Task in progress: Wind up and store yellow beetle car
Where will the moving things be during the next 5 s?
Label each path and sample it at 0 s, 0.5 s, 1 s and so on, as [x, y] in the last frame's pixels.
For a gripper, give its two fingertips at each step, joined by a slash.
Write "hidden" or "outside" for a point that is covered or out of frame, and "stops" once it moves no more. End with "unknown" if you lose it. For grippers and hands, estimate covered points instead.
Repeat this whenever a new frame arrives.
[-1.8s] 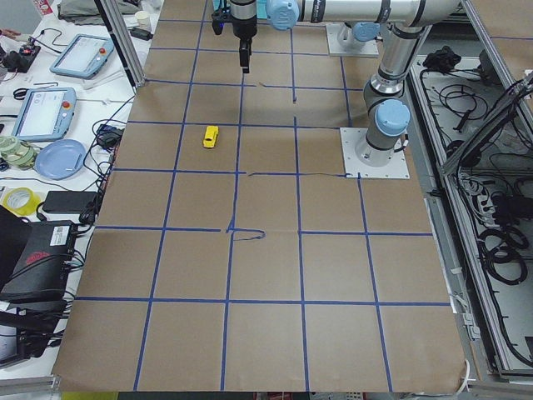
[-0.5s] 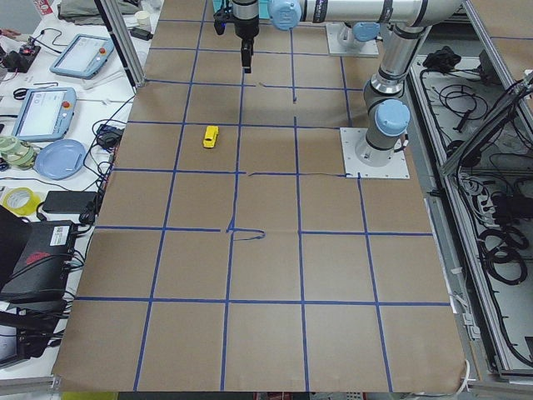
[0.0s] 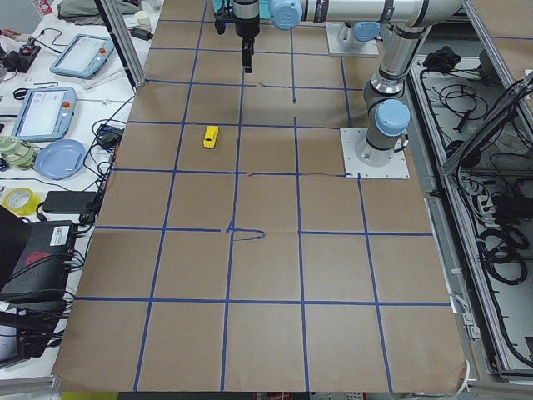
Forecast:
robot's left gripper: [249, 74]/[251, 57] [250, 74]/[251, 58] [250, 74]/[252, 58] [249, 77]/[250, 60] [245, 78]/[244, 61] [242, 84]/[231, 69] [237, 98]/[218, 87] [228, 108]/[207, 102] [227, 120]/[206, 116] [225, 131]/[205, 128] [223, 135]/[203, 132]

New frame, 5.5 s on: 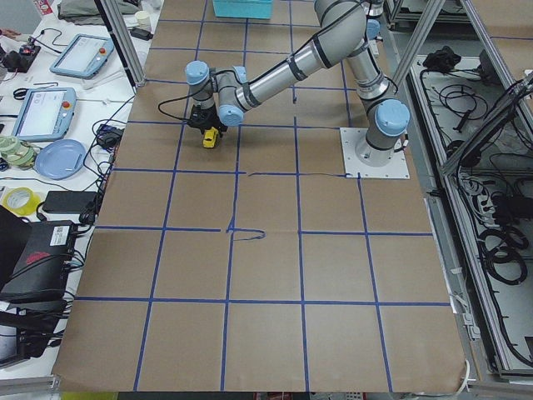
yellow toy beetle car: [211, 137] [210, 131] [209, 125] [212, 123] [214, 122] [213, 124] [212, 126] [211, 129] [210, 133] [210, 137] [210, 128]
robot's left gripper: [222, 136]/[204, 133] [216, 135]/[207, 133] [216, 122]/[206, 121] [219, 118]/[209, 118] [219, 119]/[210, 119] [219, 117]/[210, 117] [217, 122]/[208, 122] [216, 127]/[207, 127] [216, 132]/[206, 132] [216, 135]/[206, 135] [217, 130]/[200, 130]

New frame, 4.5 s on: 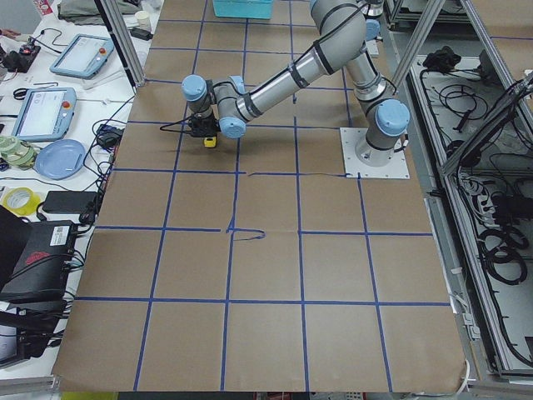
yellow toy beetle car: [210, 138] [210, 128] [212, 107] [215, 76] [217, 58] hidden hidden [217, 53] [217, 53] [216, 51] [215, 41]
robot's left gripper: [216, 135]/[206, 135] [217, 130]/[200, 129] [214, 123]/[194, 116] [213, 117]/[200, 102] [216, 107]/[210, 88] [230, 105]/[226, 88] [235, 102]/[233, 86] [239, 86]/[237, 69] [244, 82]/[243, 64] [247, 83]/[245, 66] [250, 84]/[248, 67]
robot's right gripper: outside outside outside outside outside outside [233, 12]/[226, 1] [228, 31]/[212, 23] [227, 43]/[209, 41] [227, 49]/[211, 49] [223, 50]/[215, 50]

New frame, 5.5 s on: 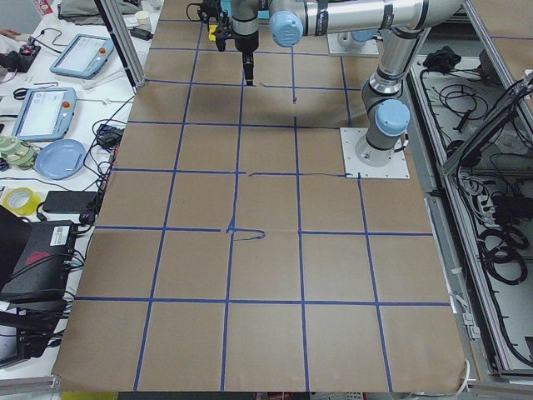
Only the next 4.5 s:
yellow toy beetle car: [214, 33] [217, 9] hidden hidden hidden hidden hidden hidden hidden hidden
robot's right gripper: [218, 34]/[209, 33] outside outside outside outside outside outside outside outside outside

